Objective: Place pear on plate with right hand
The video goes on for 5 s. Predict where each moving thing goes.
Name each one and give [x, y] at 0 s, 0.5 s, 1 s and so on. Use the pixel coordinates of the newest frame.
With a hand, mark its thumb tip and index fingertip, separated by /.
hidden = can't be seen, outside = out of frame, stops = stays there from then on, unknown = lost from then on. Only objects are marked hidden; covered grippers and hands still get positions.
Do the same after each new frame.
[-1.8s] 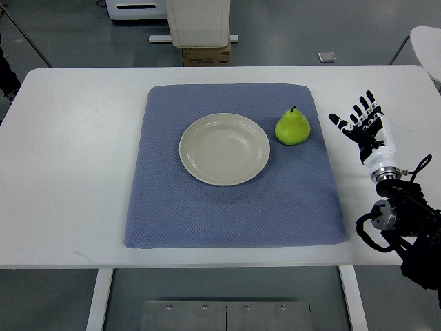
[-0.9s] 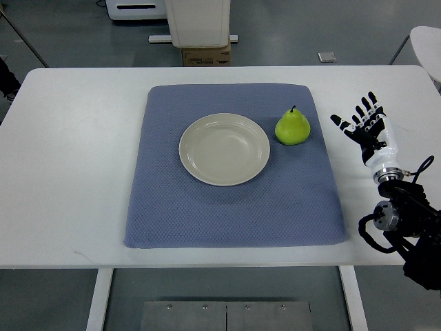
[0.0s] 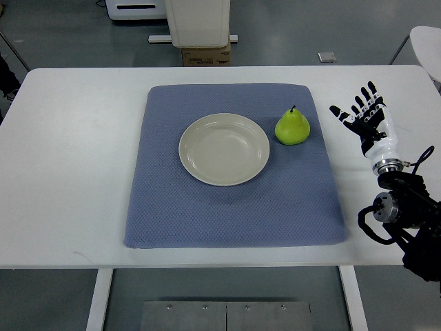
green pear: [293, 128] [293, 128] [293, 128] [292, 128] [291, 129] [292, 128] [291, 128] [286, 130] [273, 108] [261, 88] [229, 108]
black and white robot hand: [331, 108]/[370, 82] [318, 104]/[356, 77] [296, 110]/[332, 83] [280, 117]/[315, 85] [281, 117]/[315, 81] [278, 129]/[309, 88] [271, 137]/[293, 95] [269, 134]/[277, 112] [256, 113]/[264, 91] [244, 93]/[250, 69] [213, 115]/[215, 90]

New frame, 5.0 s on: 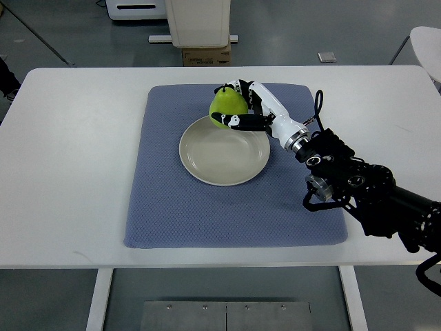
green pear: [229, 108] [230, 128] [232, 136] [233, 143] [231, 146] stops
black and white robot hand: [212, 115]/[215, 90] [214, 135]/[216, 112] [216, 142]/[218, 119] [218, 149]/[220, 126] [216, 149]/[226, 105] [216, 149]/[230, 93] [237, 145]/[251, 90] [272, 127]/[295, 79] [302, 110]/[339, 72] [306, 108]/[345, 74] [309, 106]/[352, 76]

